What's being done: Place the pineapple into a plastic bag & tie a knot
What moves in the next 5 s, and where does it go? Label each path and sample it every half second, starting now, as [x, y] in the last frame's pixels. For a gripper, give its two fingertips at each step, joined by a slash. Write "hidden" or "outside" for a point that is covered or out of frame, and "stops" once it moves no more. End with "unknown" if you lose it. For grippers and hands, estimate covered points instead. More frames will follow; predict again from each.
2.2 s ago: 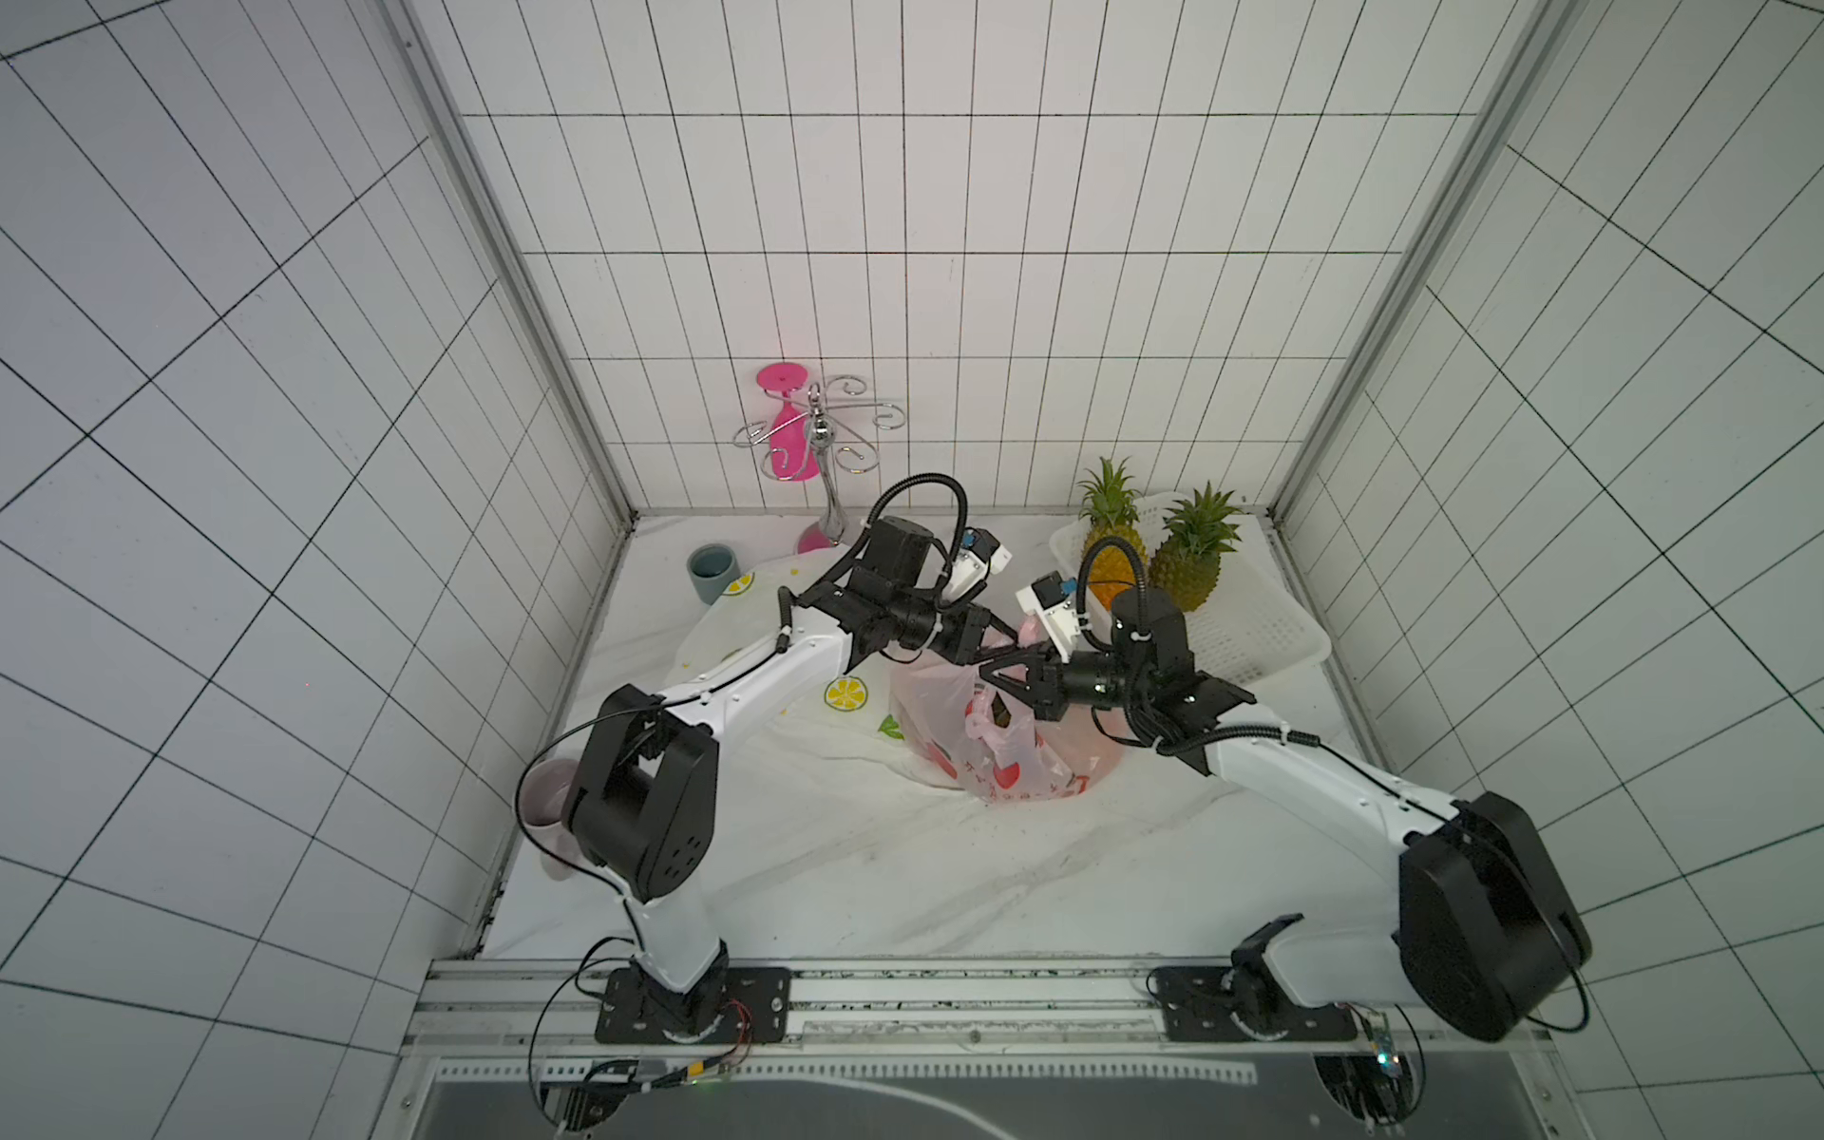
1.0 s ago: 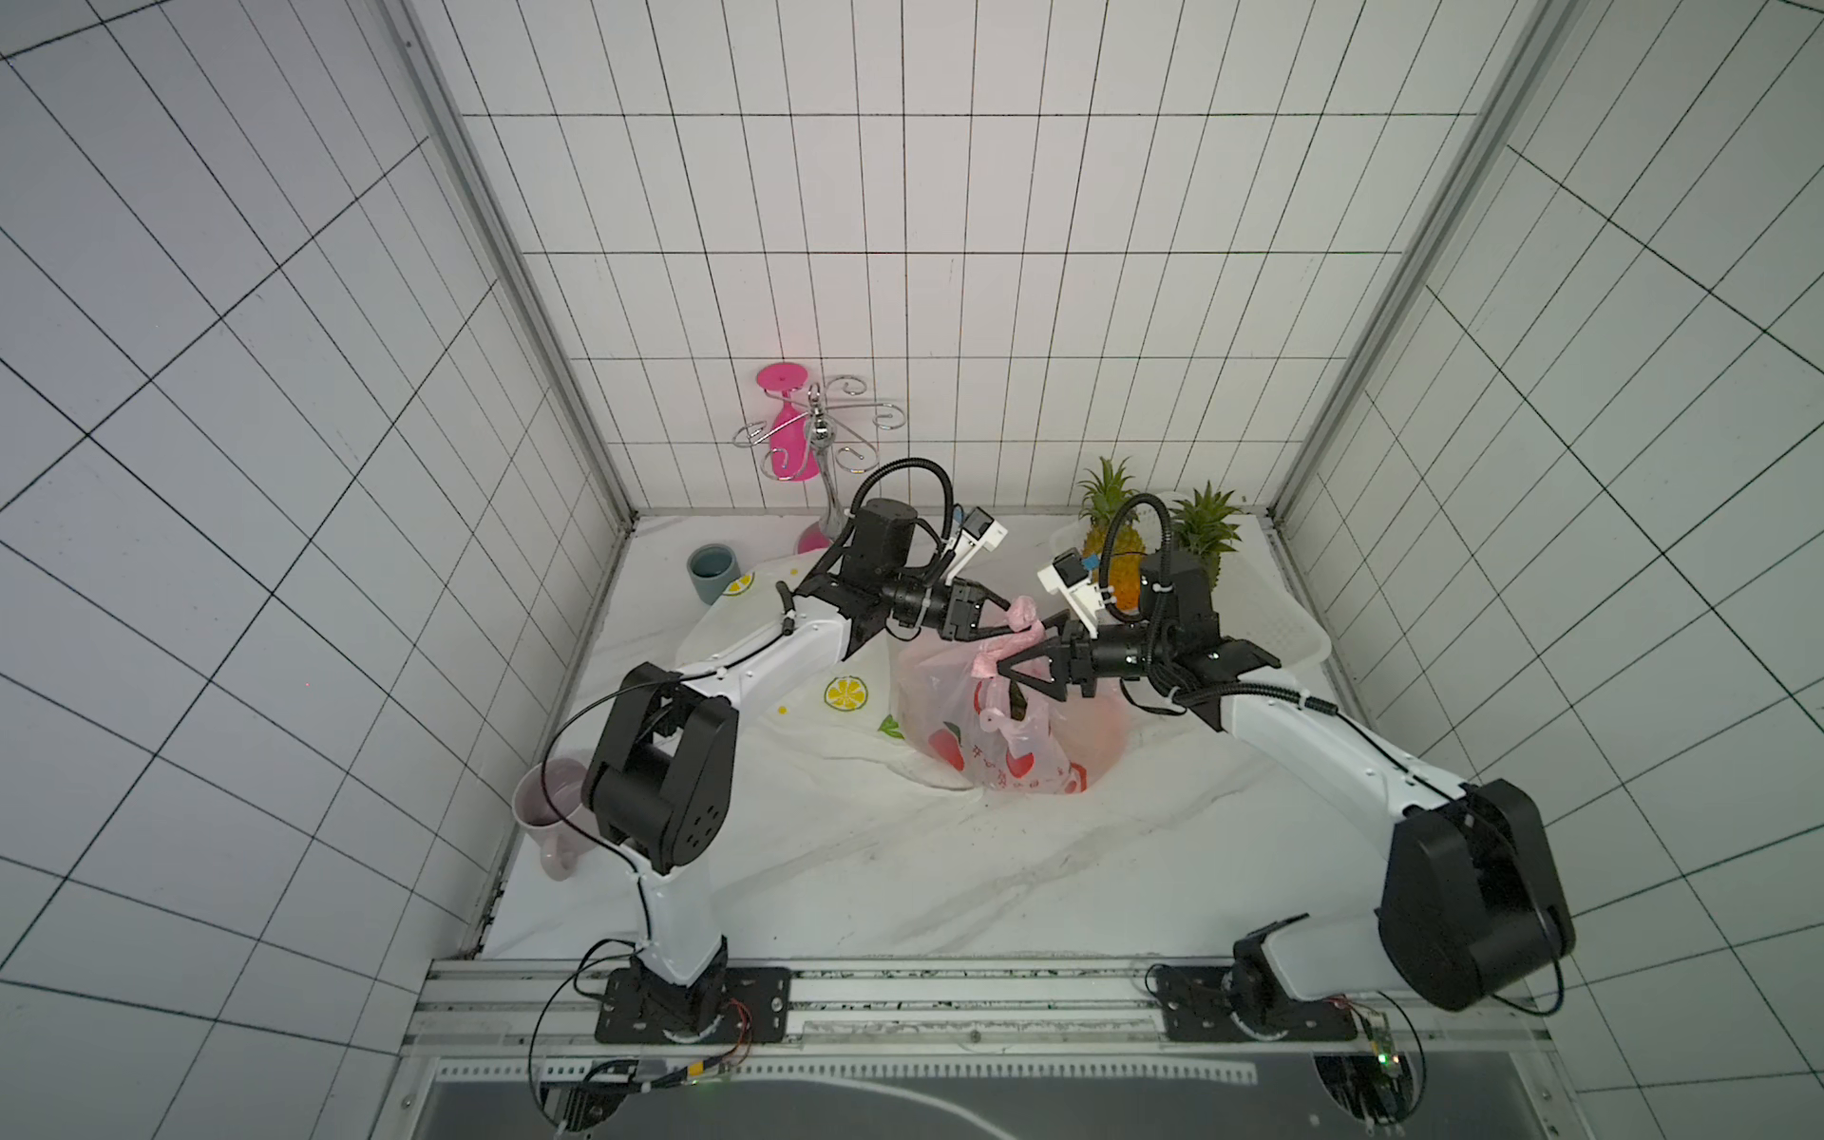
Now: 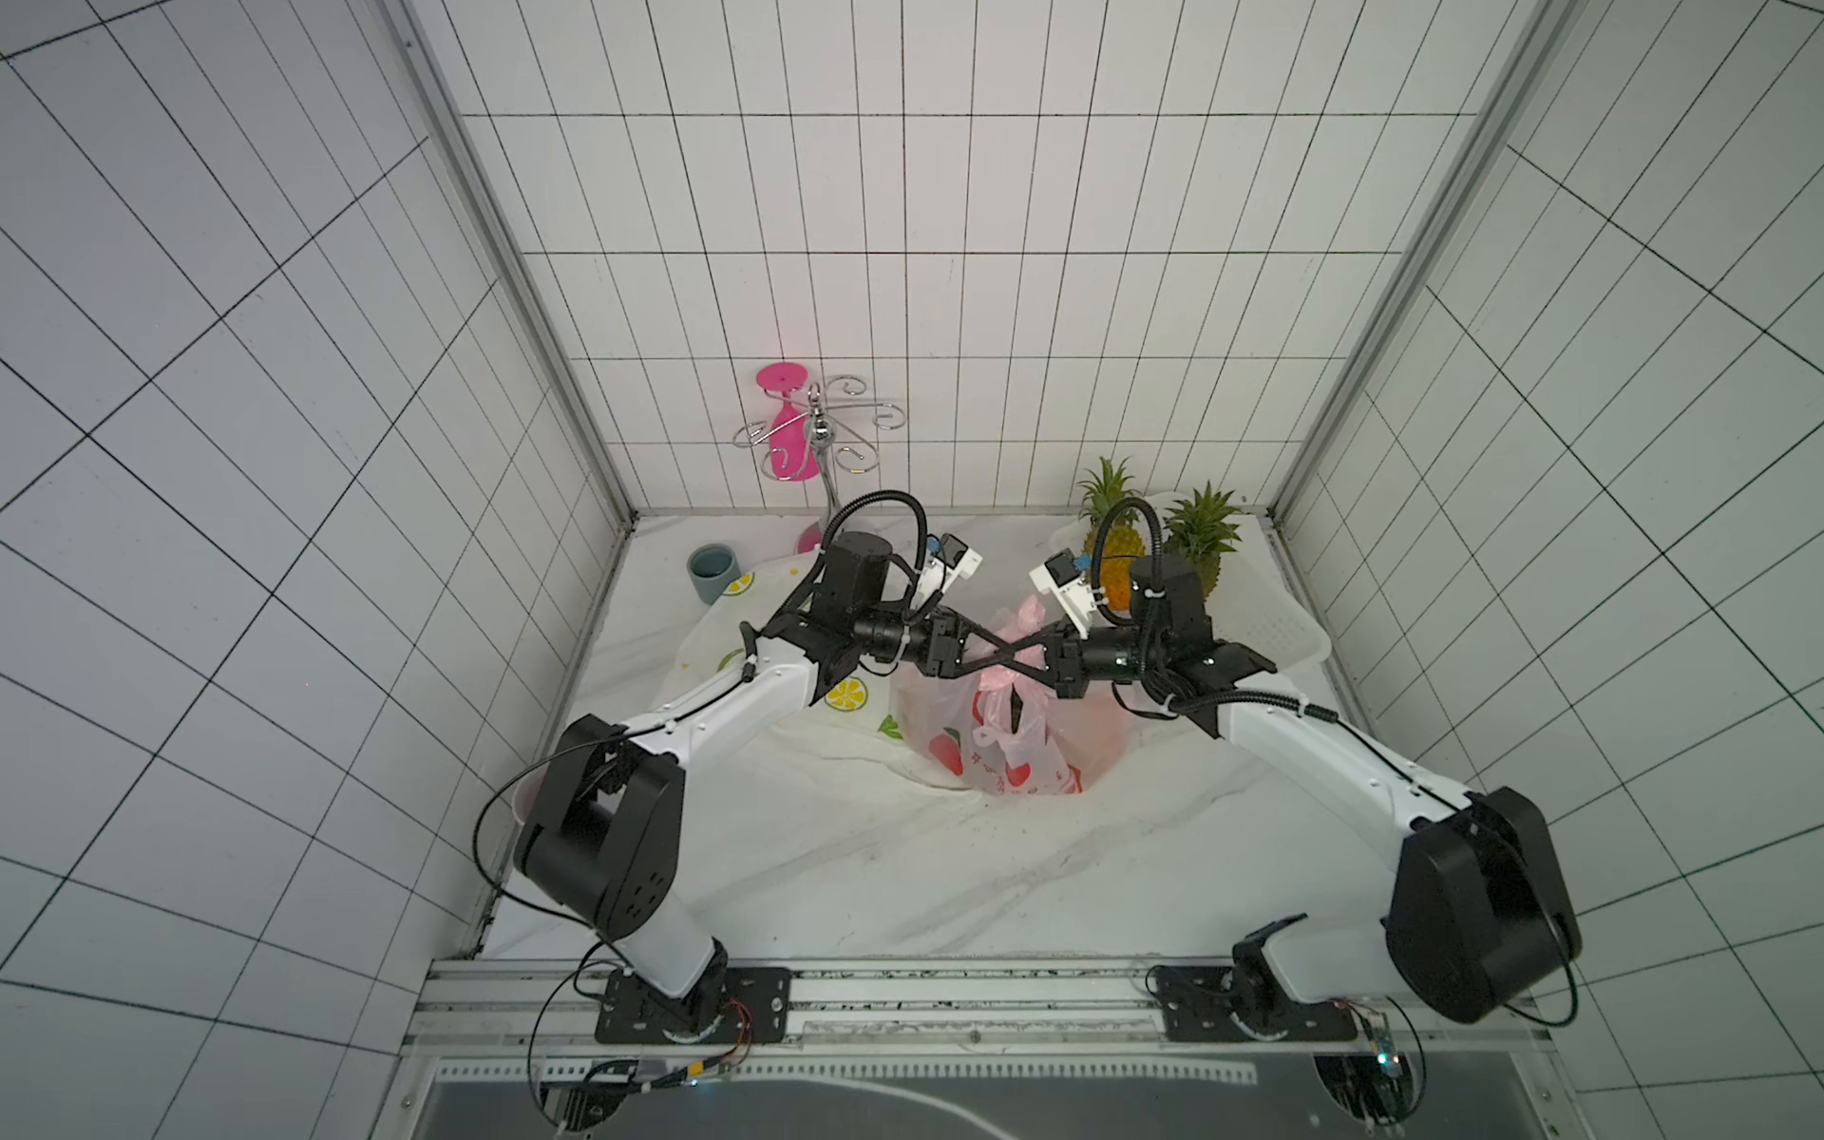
robot's left gripper: [1003, 647]/[1015, 655] [989, 682]/[1007, 696] [997, 678]/[997, 679] [984, 669]/[985, 669] [975, 667]/[975, 667] [994, 685]/[994, 685] [1032, 672]/[1033, 672] [1048, 677]/[1061, 690] [945, 666]/[976, 686] [984, 664]/[998, 673] [985, 659]/[985, 659]
robot's right gripper: [997, 655]/[997, 654] [1007, 655]/[1008, 655] [1008, 651]/[1009, 649] [1017, 651]/[1018, 650] [1017, 666]/[1018, 665] [1028, 639]/[1029, 639] [1035, 595]/[1037, 594] [1026, 578]/[1027, 578] [1019, 605]/[1019, 604] [1021, 610]/[1022, 609] [1029, 617]/[1030, 617]

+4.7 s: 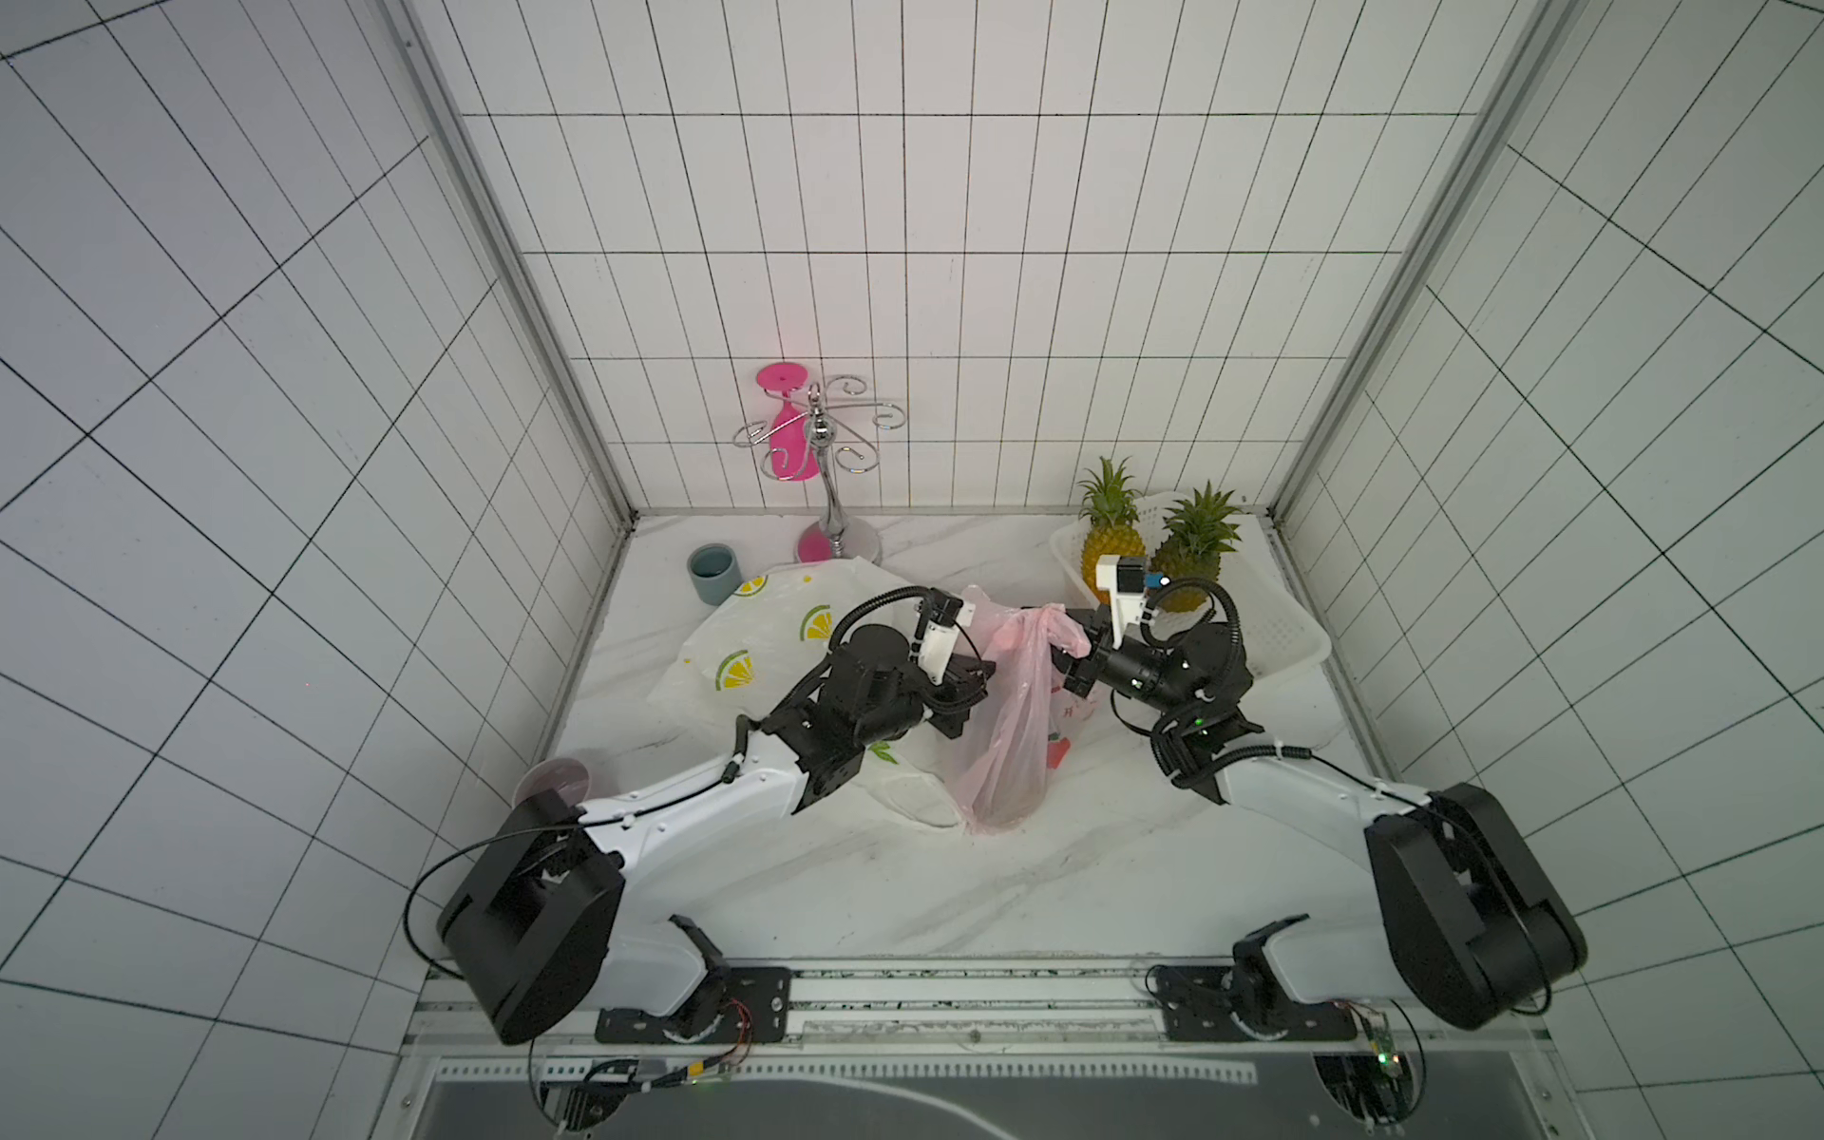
pink plastic bag: [1015, 710] [1017, 712] [1023, 712] [1023, 718] [1009, 723] [1013, 724] [1026, 722] [1022, 726] [1004, 722] [984, 717] [963, 712]
robot's left gripper: [993, 668]/[994, 668] [999, 674]/[1000, 674] [1009, 690]/[1010, 690] [1004, 703]/[1016, 712] [929, 651]/[968, 675] [982, 685]/[983, 685] [1015, 708]/[1015, 708] [1014, 710]/[1015, 711] [992, 699]/[998, 703] [948, 660]/[974, 677] [847, 584]/[881, 597]
robot's right gripper: [1022, 611]/[1022, 610] [1027, 616]/[1028, 615] [1015, 604]/[1015, 604] [1015, 611]/[1015, 611] [1011, 620]/[1011, 620] [1016, 618]/[1017, 618] [1004, 619]/[1004, 619] [979, 636]/[978, 636] [959, 626]/[959, 626] [950, 582]/[949, 582] [945, 581]/[944, 582]

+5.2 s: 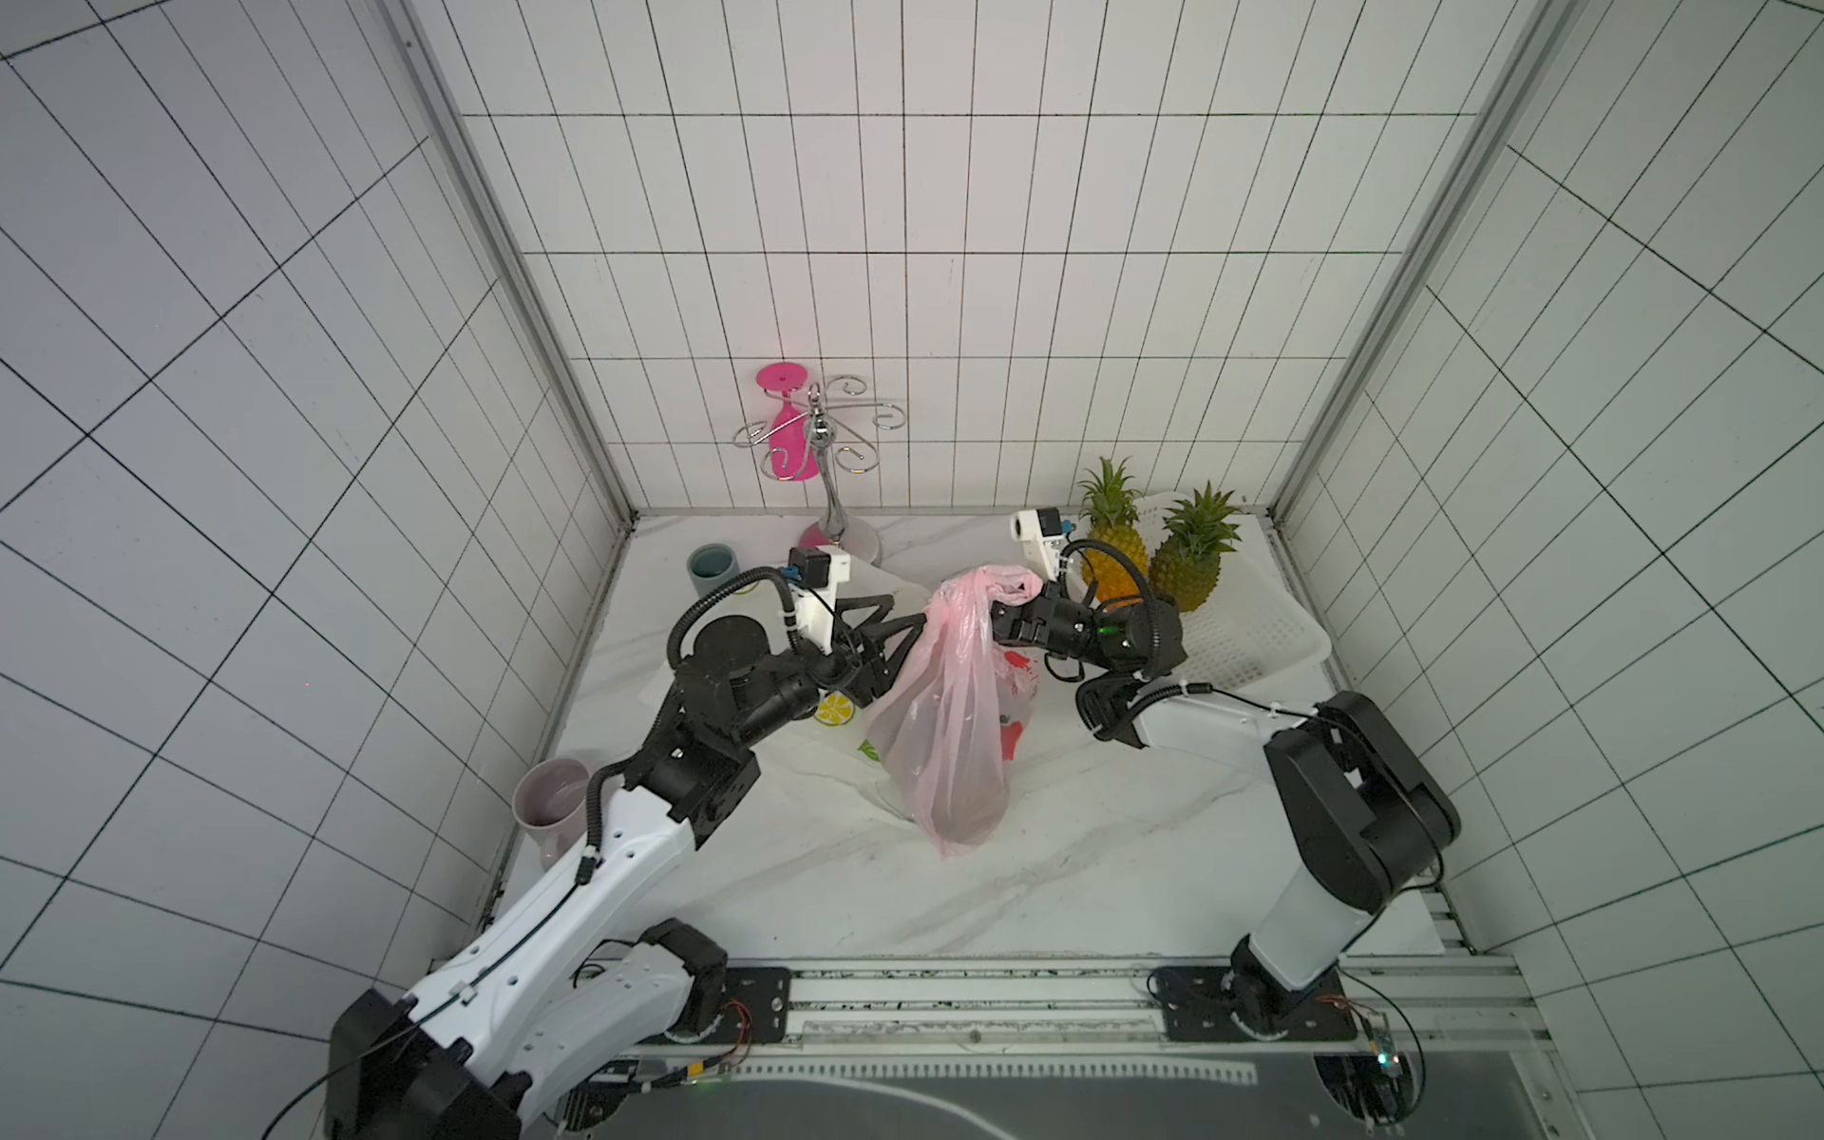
pink plastic bag: [955, 710] [960, 710] [966, 710] [978, 707] [956, 688] [957, 602] [958, 564] stops
robot's left gripper: [893, 601]/[923, 618] [915, 607]/[945, 627] [935, 659]/[936, 660] [975, 646]/[975, 646] [949, 633]/[950, 633] [958, 527]/[977, 539] [951, 468]/[985, 491] [862, 424]/[896, 449] [944, 492]/[949, 496] [925, 505]/[957, 527] [889, 571]/[923, 594]
robot's right gripper: [944, 584]/[944, 585] [939, 596]/[939, 596] [939, 594]/[938, 595] [935, 600]/[934, 600] [905, 585]/[904, 586] [928, 464]/[926, 464] [954, 401]/[952, 401] stops

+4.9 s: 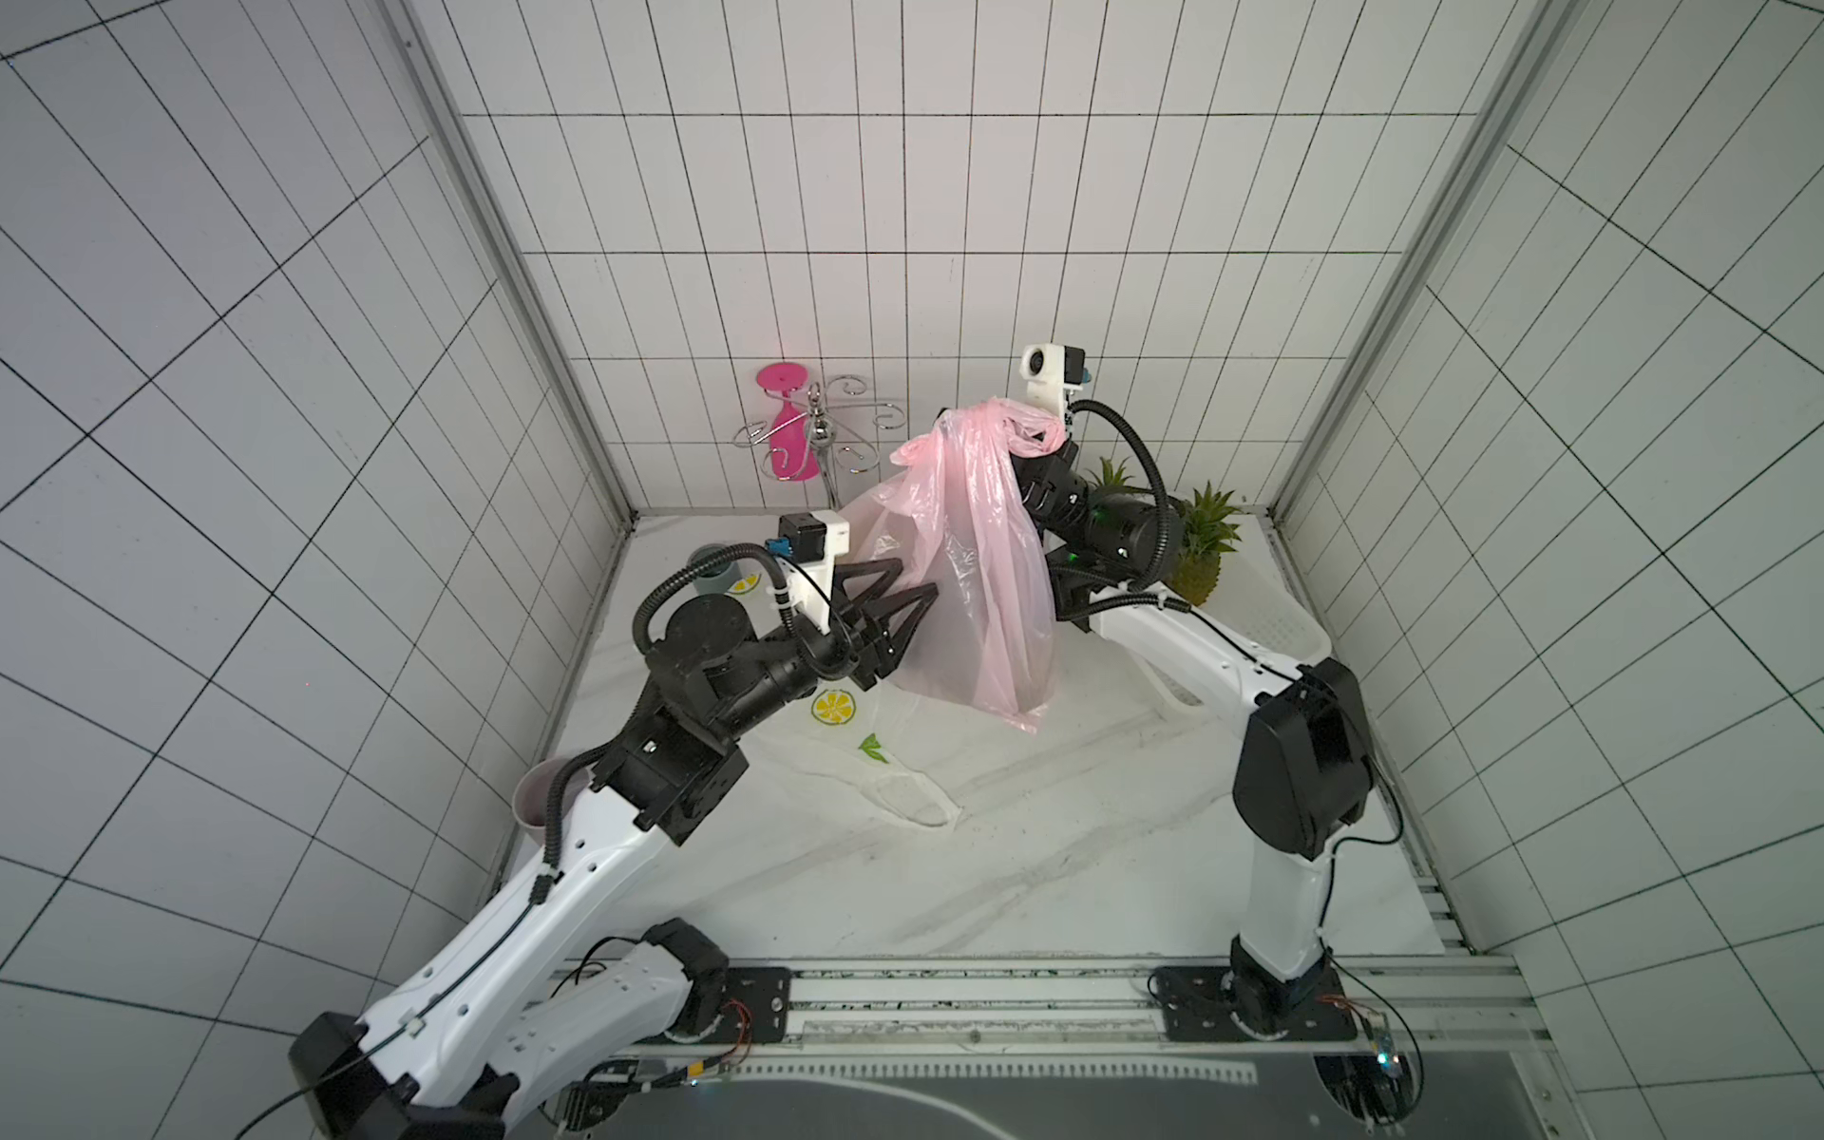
pink plastic bag: [952, 567] [945, 570] [948, 572] [945, 573] [943, 577] [949, 614] [955, 657] [962, 701] stops
robot's left gripper: [900, 565]/[934, 588] [798, 497]/[833, 515] [871, 462]/[904, 486] [891, 440]/[928, 466] [904, 443]/[924, 458] [929, 481]/[930, 482] [942, 628]/[943, 629] [939, 613]/[939, 613] stops
robot's right gripper: [946, 413]/[944, 413] [947, 412]/[945, 412] [944, 417]/[943, 417] [942, 421]/[940, 421] [936, 429]/[934, 429] [948, 461]/[946, 461] [949, 616]/[949, 615] [1019, 611]/[1045, 602] [1019, 623]/[1039, 610] [1005, 630]/[1018, 623] [1003, 620]/[1016, 613]

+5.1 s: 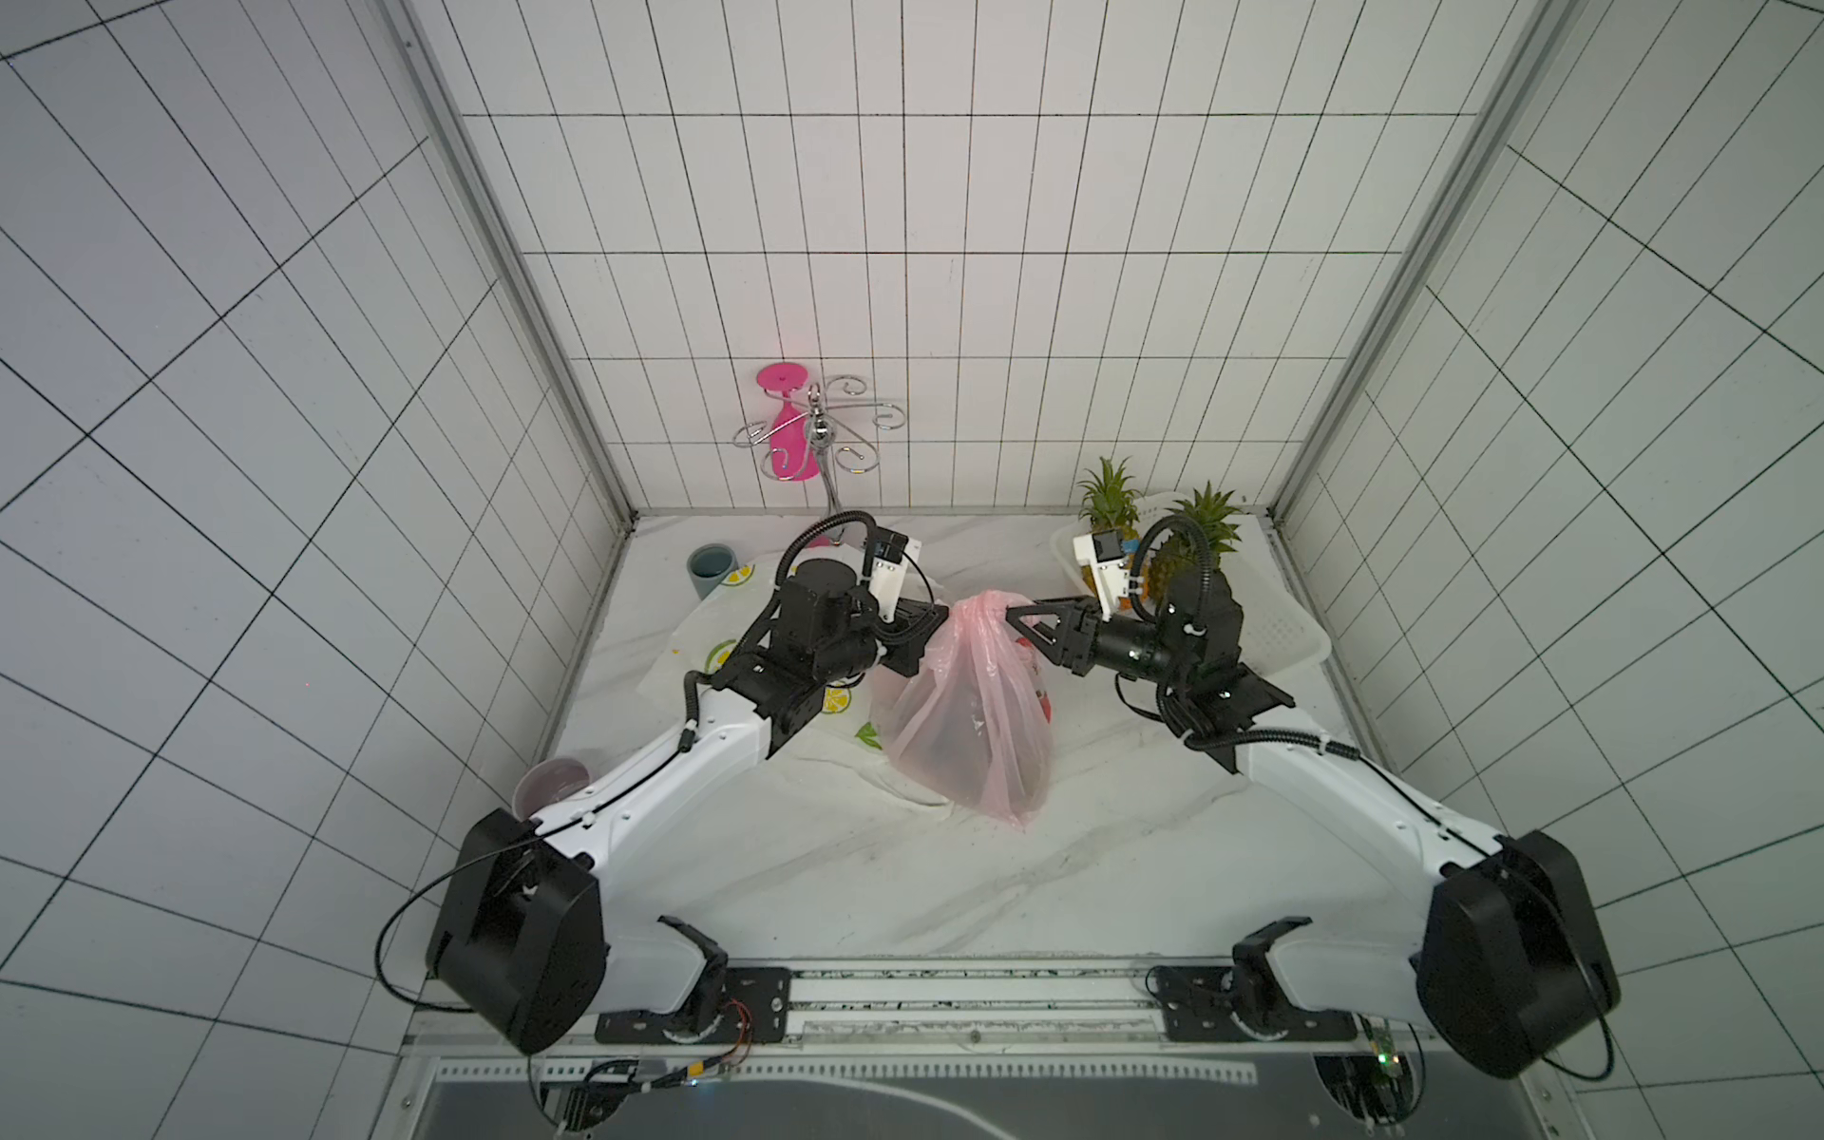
pink plastic bag: [963, 710] [958, 695] [973, 670] [997, 603] [1011, 585] stops
white lemon-print plastic bag: [798, 675] [798, 673] [816, 663] [847, 653] [891, 639] stops
chrome cup rack: [824, 465] [824, 465] [824, 465] [825, 468] [830, 487] [837, 514] [844, 542] stops
pink wine glass: [789, 425] [789, 425] [789, 425] [785, 432] [765, 468] [784, 525] [828, 588] [837, 592] [834, 590] stops
robot's left gripper: [945, 612]/[946, 613] [919, 554]/[920, 555] [929, 532]/[929, 532] [923, 419]/[924, 419] [806, 479]/[865, 471] [876, 629]/[930, 636] [858, 544]/[918, 553] [803, 567]/[865, 567] [770, 700]/[823, 683] [786, 732]/[840, 711] [832, 708]/[832, 708]
robot's right gripper: [1006, 614]/[1014, 609] [1033, 622]/[1034, 622] [1092, 687]/[1093, 687] [1097, 568]/[1098, 568] [1069, 577]/[1099, 590] [1081, 566]/[1112, 573] [1047, 591]/[1074, 596] [947, 647]/[974, 644] [878, 638]/[906, 632] [878, 616]/[893, 615] [885, 602]/[887, 602]

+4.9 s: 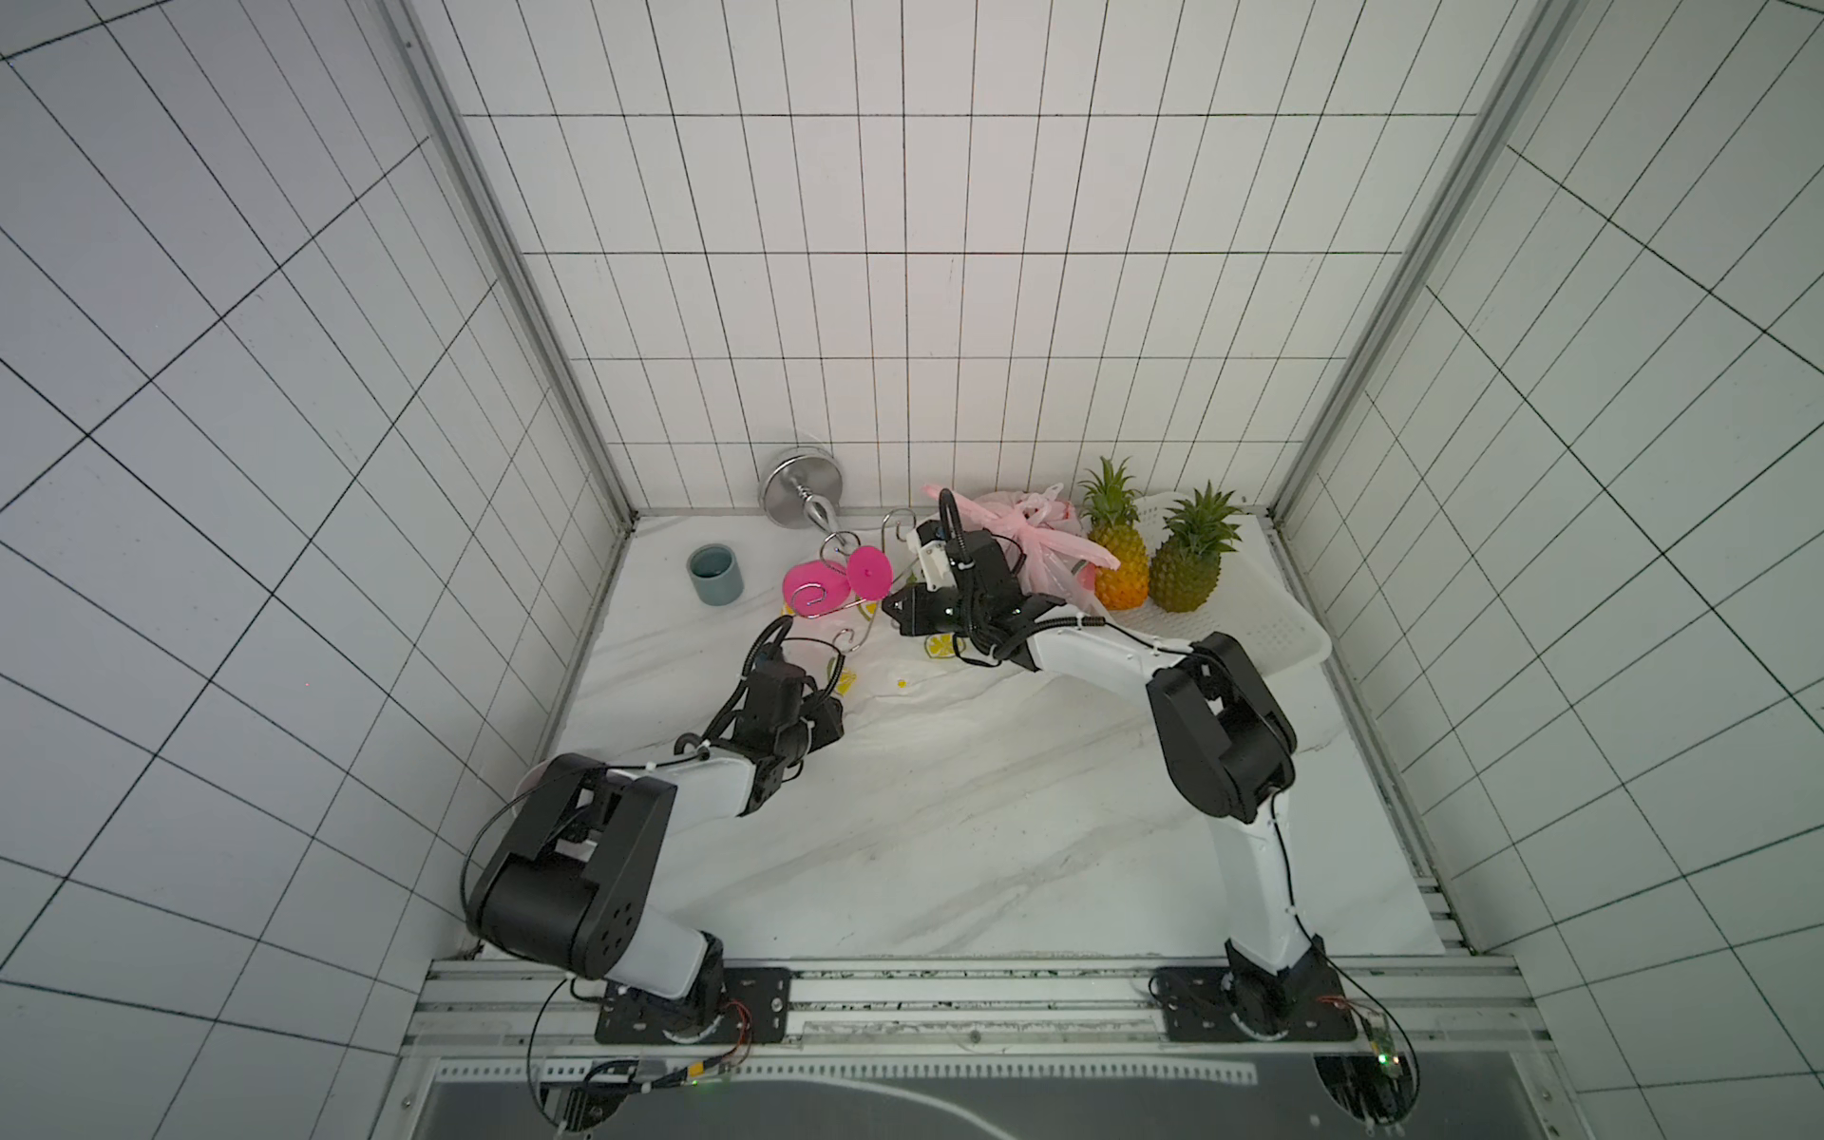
white lemon-print plastic bag: [906, 636] [890, 643] [861, 665] [860, 670] [889, 667] [995, 724] [1097, 824] [992, 798] [979, 805] [972, 798] [958, 782]
chrome cup rack: [838, 544] [826, 532] [808, 526] stops
pink wine glass: [832, 581] [827, 565] [813, 555] [809, 553] [807, 576] stops
robot's left gripper: [818, 717]/[840, 707] [818, 706]/[819, 706] [787, 740]/[788, 740] [717, 687]/[718, 686] [783, 646]/[783, 646] [901, 672]/[902, 673] [940, 742]/[940, 742] [791, 771]/[846, 764] [891, 724]/[955, 753] [1024, 777]/[1069, 840] [1006, 788]/[1037, 841]
robot's right gripper: [885, 602]/[886, 602] [881, 575]/[883, 575] [872, 557]/[873, 557] [869, 553]/[871, 553] [899, 548]/[929, 547] [1098, 507]/[1136, 509] [1118, 572]/[1156, 579] [1104, 608]/[1137, 616] [1101, 637]/[1135, 646] [1162, 645]/[1196, 665] [1177, 647]/[1210, 669]

